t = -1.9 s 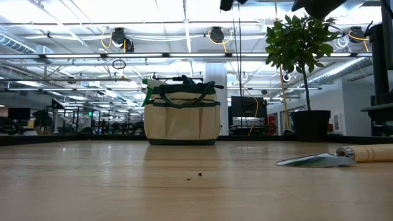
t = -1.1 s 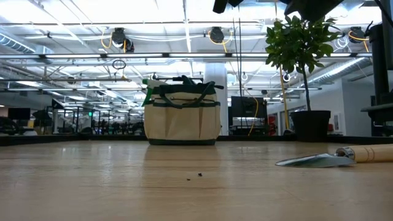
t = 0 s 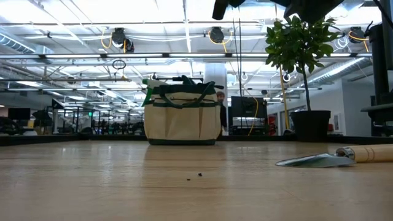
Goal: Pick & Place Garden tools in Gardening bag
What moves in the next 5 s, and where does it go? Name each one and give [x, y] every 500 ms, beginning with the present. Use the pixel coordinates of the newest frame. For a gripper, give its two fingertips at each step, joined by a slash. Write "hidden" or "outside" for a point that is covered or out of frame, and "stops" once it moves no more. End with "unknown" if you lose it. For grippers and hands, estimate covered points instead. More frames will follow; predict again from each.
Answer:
hand rake with wooden handle: hidden hidden hidden [184, 15] [175, 44] [171, 62] [174, 78] [174, 78] [173, 81] [174, 86] [175, 91]
robot's left gripper: outside outside outside outside [183, 32]/[184, 33] [180, 49]/[181, 49] [185, 69]/[186, 69] [186, 61]/[187, 61] [183, 69]/[184, 69] [183, 74]/[184, 74] [187, 81]/[188, 81]

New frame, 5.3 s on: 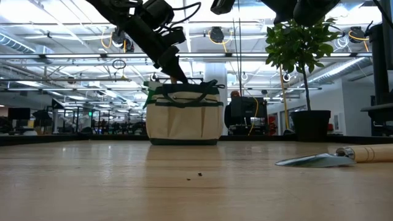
robot's left gripper: [186, 82]/[187, 82] [185, 81]/[186, 81] [182, 75]/[186, 75] [180, 74]/[183, 74] [179, 59]/[183, 59] [162, 43]/[166, 41] [143, 43]/[146, 39] [144, 41]/[145, 35] stops
robot's right gripper: outside outside outside outside outside outside outside outside outside/[303, 19] [356, 34]/[348, 52] outside

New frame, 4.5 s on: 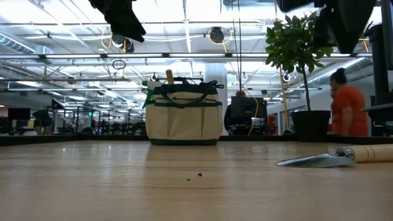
metal trowel with wooden handle: [343, 157] [343, 157] [343, 157] [343, 157] [343, 157] [343, 157] [337, 155] [319, 151] [282, 129] [244, 86] [213, 46]
robot's left gripper: [143, 41]/[144, 34] [143, 41]/[144, 35] [144, 41]/[144, 35] [144, 41]/[144, 35] [144, 41]/[144, 35] [144, 41]/[144, 35] [144, 41]/[144, 35] [144, 41]/[145, 33] [153, 25]/[152, 11] [154, 19]/[150, 2] [168, 1]/outside
robot's right gripper: [356, 34]/[348, 52] outside [371, 72]/[380, 84] outside/[385, 116] outside/[381, 129] outside/[377, 134] outside outside [338, 135]/[332, 134] [297, 102]/[292, 101] [246, 49]/[243, 46]

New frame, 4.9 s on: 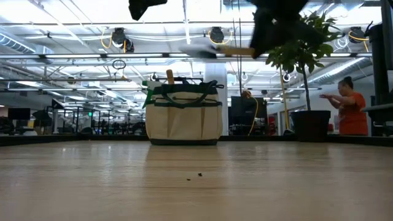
metal trowel with wooden handle: [217, 52] [197, 25] [185, 14] [178, 12] [175, 10] [173, 9] [172, 17] [178, 29] [194, 24] [203, 36] [211, 60]
robot's left gripper: [165, 3]/outside [182, 3]/outside [194, 7]/outside [205, 16]/outside [206, 17]/outside [214, 8]/outside [212, 16]/[212, 10] [211, 25]/[212, 21] outside [225, 13]/[226, 10] [230, 45]/[231, 43]
robot's right gripper: [255, 60]/[252, 57] [222, 13]/[220, 9] [217, 9]/[215, 4] [210, 11]/[208, 6] [207, 10]/[205, 5] [207, 9]/[204, 4] [212, 15]/[208, 0] [227, 11]/outside [243, 20]/[245, 7] [251, 24]/[255, 26] [267, 38]/[267, 42]

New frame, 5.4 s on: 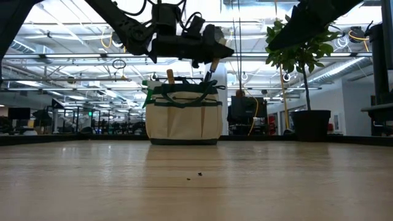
metal trowel with wooden handle: [211, 71] [214, 74] [218, 79] [219, 75] [223, 54] [226, 42] [229, 38] [229, 37] [228, 38] [222, 47] [211, 66]
robot's left gripper: [232, 51]/[233, 49] [234, 59]/[235, 57] [232, 62]/[236, 59] [232, 66]/[233, 64] [231, 41]/[232, 39] [231, 25]/[231, 22] [236, 18]/[236, 15] [238, 16]/[238, 12] [229, 28]/[228, 15] [198, 39]/[197, 22] [188, 25]/[185, 9]
robot's right gripper: [269, 47]/[270, 50] [269, 49]/[269, 51] [269, 49]/[269, 51] [266, 48]/[268, 50] [255, 40]/[258, 43] [244, 1]/[249, 9] [233, 3]/[239, 16] [229, 9]/[231, 13] [230, 5]/[231, 9] [219, 17]/[221, 20] [201, 38]/[202, 39]

